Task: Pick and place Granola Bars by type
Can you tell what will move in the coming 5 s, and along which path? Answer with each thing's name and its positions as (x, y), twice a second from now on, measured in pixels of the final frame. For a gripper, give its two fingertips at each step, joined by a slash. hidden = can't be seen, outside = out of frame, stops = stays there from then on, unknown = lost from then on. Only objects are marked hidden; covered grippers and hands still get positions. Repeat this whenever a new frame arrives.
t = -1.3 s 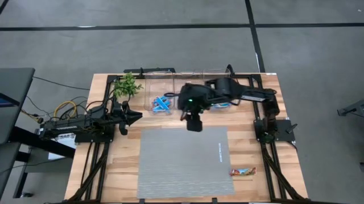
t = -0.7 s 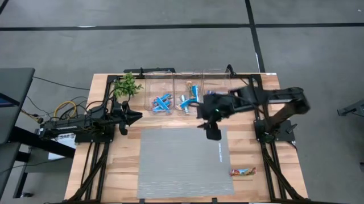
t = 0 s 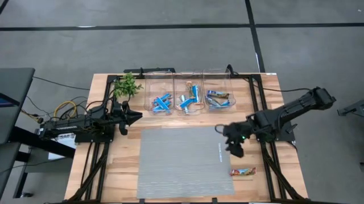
colorful wrapped granola bar: (243, 172) (243, 172) (243, 172) (243, 172) (242, 171) (234, 169) (216, 164) (201, 147) (188, 123) (175, 99) (171, 101)
robot's right gripper: (226, 150)/(226, 144) (246, 167)/(243, 160) (250, 175)/(246, 167) (246, 177)/(243, 170) (243, 173)/(241, 169) (238, 180)/(237, 178) (221, 174)/(220, 172) (192, 144)/(192, 141) (183, 113)/(183, 111) (172, 101)/(173, 99) (161, 93)/(162, 91)

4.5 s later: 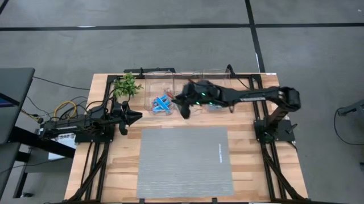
colorful wrapped granola bar: (175, 99) (171, 101) (166, 103) (162, 105) stops
robot's right gripper: (172, 101)/(173, 99) (161, 93)/(162, 91) (161, 98)/(161, 96) (160, 100)/(162, 94) (169, 109)/(170, 102) (201, 127)/(201, 120) (216, 132)/(214, 125) (221, 135)/(219, 127) (225, 137)/(223, 129) stops

